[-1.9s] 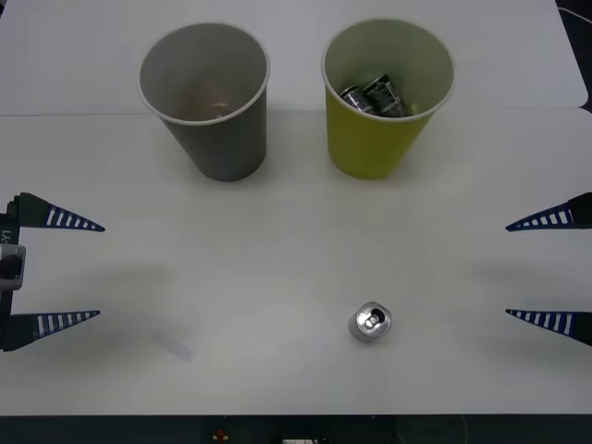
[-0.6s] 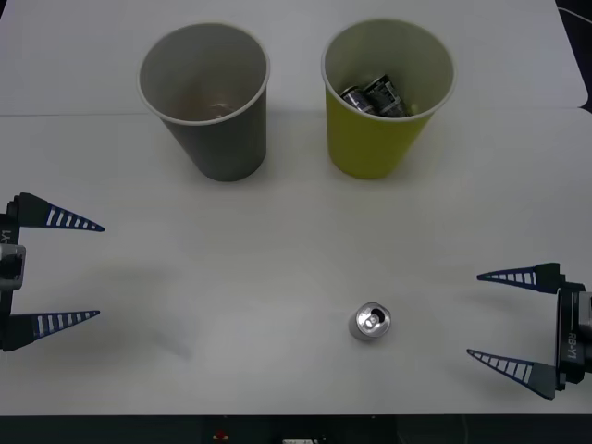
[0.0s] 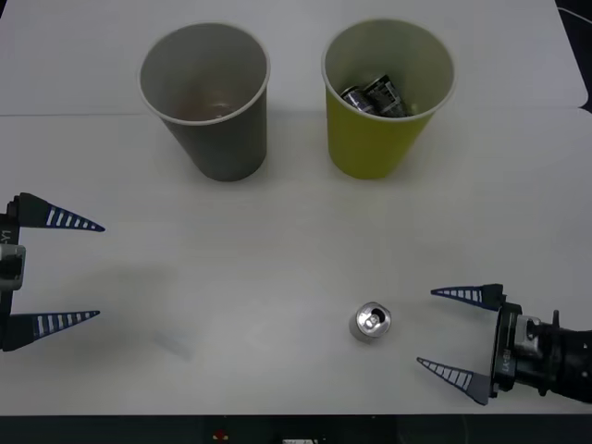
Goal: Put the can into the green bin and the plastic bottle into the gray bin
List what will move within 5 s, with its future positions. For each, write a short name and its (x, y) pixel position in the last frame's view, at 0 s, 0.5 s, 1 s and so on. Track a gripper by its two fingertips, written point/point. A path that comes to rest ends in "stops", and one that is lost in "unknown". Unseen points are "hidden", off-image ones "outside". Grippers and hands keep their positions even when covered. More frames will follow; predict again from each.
black Pepsi can: (370, 322) (370, 322) (370, 322) (370, 321) (369, 314) (390, 303) (417, 290) (441, 268) (453, 220) (449, 148) (446, 76)
robot's right gripper: (423, 357)/(435, 295) (383, 359)/(396, 299) (347, 351)/(363, 292) (340, 326)/(346, 306) (344, 312)/(346, 309) (369, 303)/(370, 299) (397, 296)/(398, 292) (420, 281)/(422, 277) (441, 223)/(443, 219) (440, 185)/(443, 181) (432, 72)/(435, 68)

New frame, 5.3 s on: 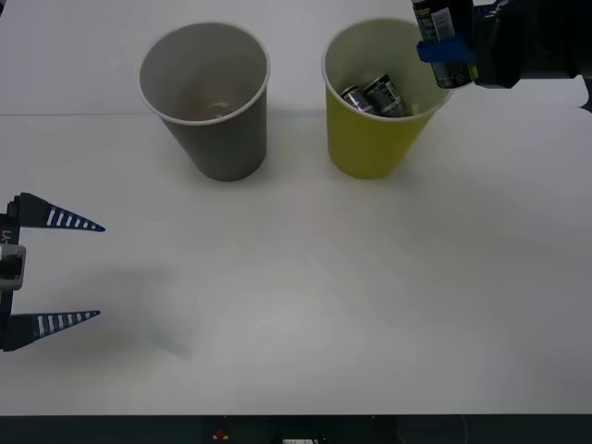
black Pepsi can: (444, 37) (425, 29) (407, 41) (390, 85) (393, 105) stops
robot's right gripper: (428, 33)/(431, 29) (410, 9)/(414, 6) (402, 33)/(405, 30) (385, 54)/(414, 32) (376, 60)/(426, 22) (369, 35)/outside (375, 51)/(431, 7) (384, 140)/(429, 83) (418, 225)/(446, 158) (452, 268)/(472, 196) (479, 299)/(491, 225)

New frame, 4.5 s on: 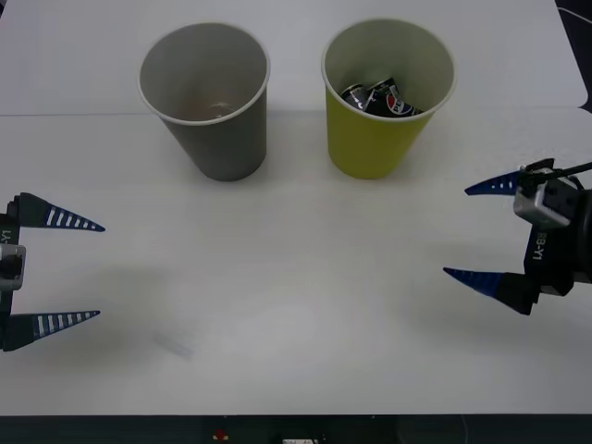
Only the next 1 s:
robot's right gripper: (450, 265)/(470, 194) (478, 297)/(490, 223) (489, 320)/(495, 242)

